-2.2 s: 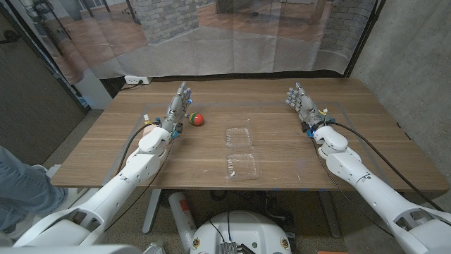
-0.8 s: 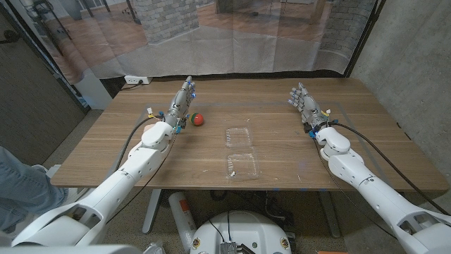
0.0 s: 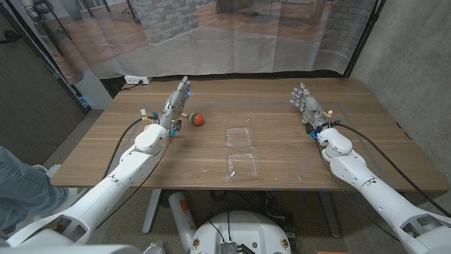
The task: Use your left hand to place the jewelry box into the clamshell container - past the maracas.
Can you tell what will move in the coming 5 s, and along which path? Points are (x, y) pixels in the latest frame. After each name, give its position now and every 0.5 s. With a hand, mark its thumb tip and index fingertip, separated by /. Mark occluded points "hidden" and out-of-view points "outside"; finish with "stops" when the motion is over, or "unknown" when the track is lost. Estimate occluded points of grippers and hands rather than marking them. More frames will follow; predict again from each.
left robot hand: (186, 76)/(190, 83) (183, 76)/(185, 82) (179, 79)/(181, 83) (175, 82)/(178, 85) (172, 85)/(174, 88) (169, 87)/(170, 89) (166, 88)/(164, 89) (164, 90)/(161, 88) (164, 92)/(159, 89) (163, 95)/(156, 90) (160, 98)/(151, 92)

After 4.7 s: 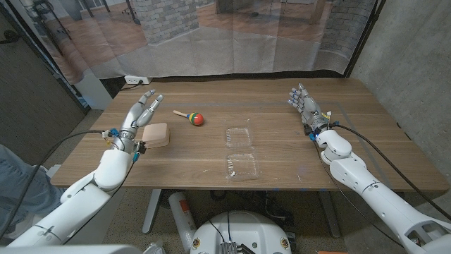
left robot hand: (162, 96)/(154, 90) (158, 100)/(149, 94) (156, 102)/(145, 96) (161, 103)/(149, 96) (166, 106)/(151, 97) (168, 113)/(150, 99) (168, 120)/(151, 102) (167, 126)/(151, 105) (166, 130)/(150, 107) (167, 132)/(150, 109) (167, 134)/(151, 113)
right robot hand: (301, 84)/(292, 89) (297, 84)/(290, 88) (295, 83)/(288, 88) stops

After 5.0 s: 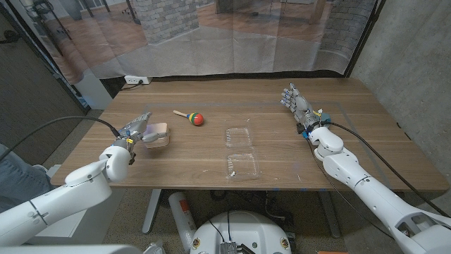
left robot hand: (167, 134)/(151, 113) (168, 135)/(154, 114) (171, 135)/(157, 116) (174, 136)/(159, 117) (174, 138)/(160, 117) (173, 139)/(161, 119) (173, 140)/(163, 123) (171, 141)/(163, 124) (171, 136)/(164, 120) (172, 130)/(165, 116) (173, 127)/(167, 113)

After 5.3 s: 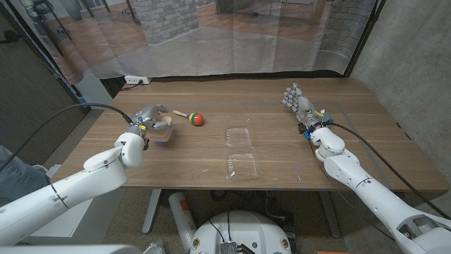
pink jewelry box: (159, 129) (163, 125) (168, 119) (174, 115) (180, 113) (186, 112) (192, 111) (198, 110) (205, 109) (212, 110) (218, 111)
left robot hand: (173, 126)/(168, 111) (176, 121)/(171, 107) (181, 116)/(177, 102) (187, 112)/(183, 98) (192, 110)/(191, 95) (198, 109)/(197, 94) (204, 108)/(203, 93) (211, 108)/(211, 92) (217, 108)/(219, 92) (224, 109)/(226, 93) (230, 110)/(232, 95)
right robot hand: (295, 83)/(288, 89) (295, 83)/(288, 88) (297, 82)/(289, 88) (298, 81)/(290, 87) (299, 81)/(291, 87) (300, 81)/(292, 87) (300, 81)/(292, 87) (301, 81)/(293, 87) (302, 80)/(295, 86) stops

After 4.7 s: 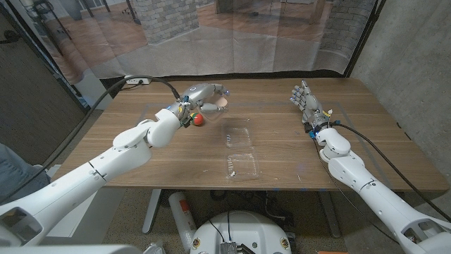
pink jewelry box: (215, 110) (221, 111) (226, 113) (232, 116) (235, 120) (236, 122) (238, 124) (240, 127) (241, 129) stops
left robot hand: (227, 109)/(229, 94) (233, 111)/(235, 96) (238, 114)/(241, 98) (243, 116)/(247, 100) (247, 121)/(251, 104) (247, 123)/(252, 107) (249, 125)/(253, 109) (251, 128)/(256, 113) (251, 130)/(257, 117) stops

